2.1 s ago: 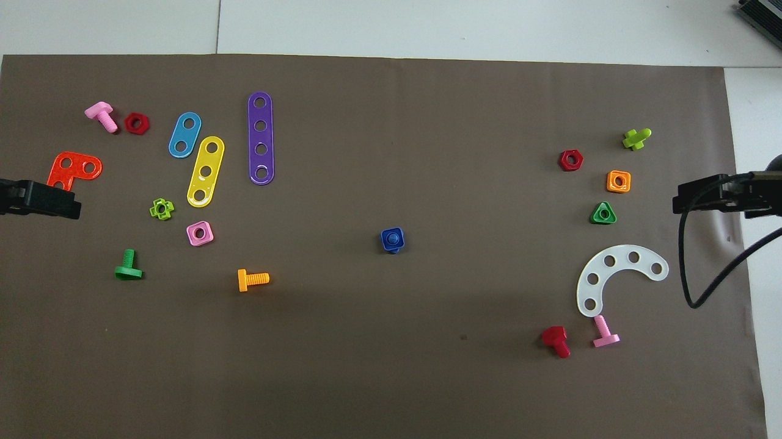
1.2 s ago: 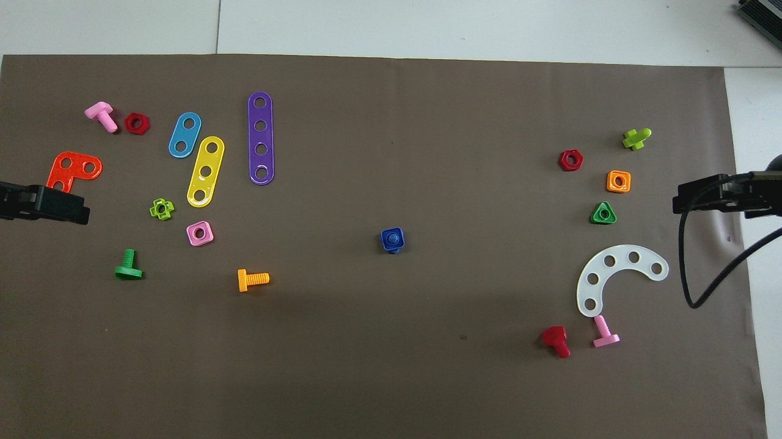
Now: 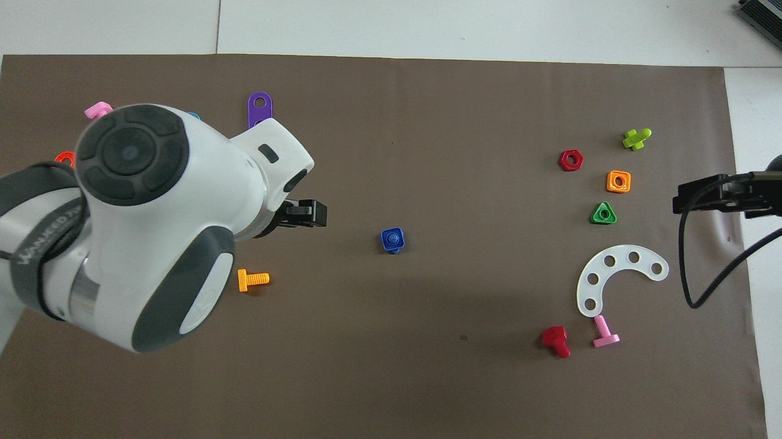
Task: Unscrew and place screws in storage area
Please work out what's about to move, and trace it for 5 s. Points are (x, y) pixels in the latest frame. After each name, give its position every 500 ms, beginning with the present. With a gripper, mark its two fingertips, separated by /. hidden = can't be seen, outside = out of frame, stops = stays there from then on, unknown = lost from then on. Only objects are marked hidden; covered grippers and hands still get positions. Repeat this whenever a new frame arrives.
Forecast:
blue square nut: (392, 238) (392, 238) hidden hidden hidden hidden hidden hidden hidden hidden (275, 211)
robot's left gripper: (306, 217)/(247, 215) (365, 224)/(314, 227) (397, 238)/(353, 240) (410, 233)/(370, 236) (408, 227)/(370, 230) (403, 231)/(373, 235) (401, 232)/(374, 235) (398, 231)/(378, 234) (396, 226)/(373, 230) (355, 209)/(331, 213) (285, 202)/(263, 202)

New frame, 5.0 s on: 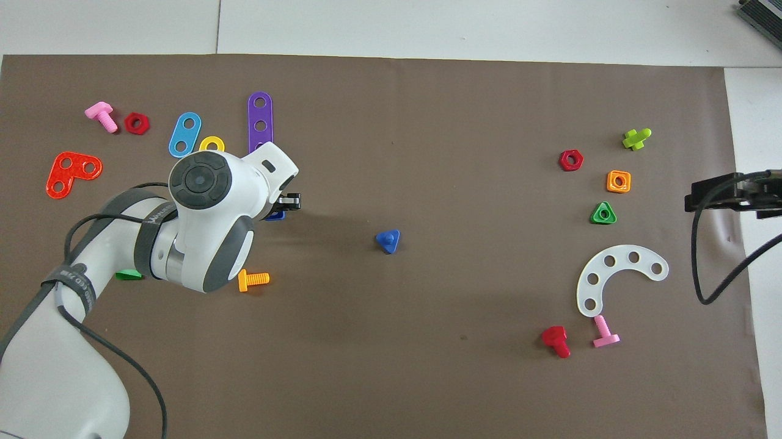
blue square nut: (275, 211) (247, 216) stops
blue triangular-head screw: (390, 241) (390, 241) (390, 241) (390, 241) hidden hidden hidden hidden hidden (530, 191) (564, 197)
robot's left gripper: (285, 202)/(263, 202) (256, 208)/(233, 207) (257, 202)/(213, 199) (179, 193)/(124, 188) (75, 173)/(11, 168) (62, 182)/outside (52, 201)/outside (53, 206)/outside stops
robot's right gripper: (758, 209)/(691, 203) (689, 196)/(624, 198) (536, 201)/(478, 203) (434, 214)/(384, 213) (409, 228)/(364, 229) (406, 241)/(370, 242) (398, 242)/(379, 243) (393, 242)/(384, 242) (400, 234)/(391, 234) (491, 196)/(481, 195) (591, 195)/(582, 195)

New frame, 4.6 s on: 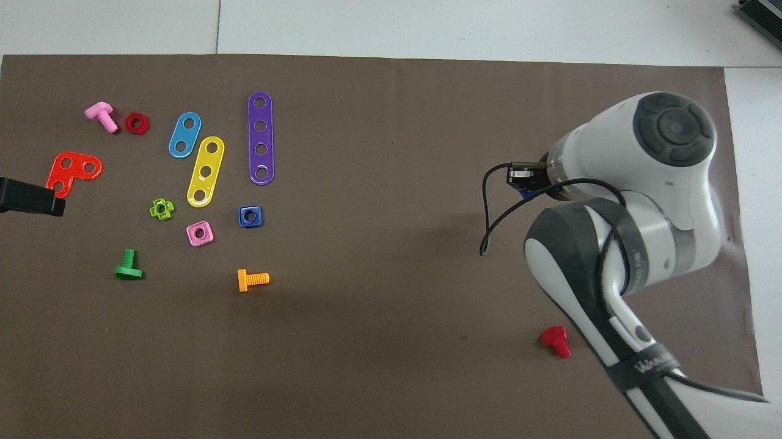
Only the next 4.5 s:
blue triangular-head screw: (530, 191) (578, 199) (562, 214) (552, 225) stops
robot's right gripper: (534, 188)/(523, 187) (585, 203)/(576, 202) (565, 217)/(557, 216) (561, 226)/(550, 226) (583, 211)/(541, 208) (666, 181)/(612, 177) (769, 205)/(705, 194) outside/(728, 216) outside/(722, 216) (768, 217)/(697, 211)

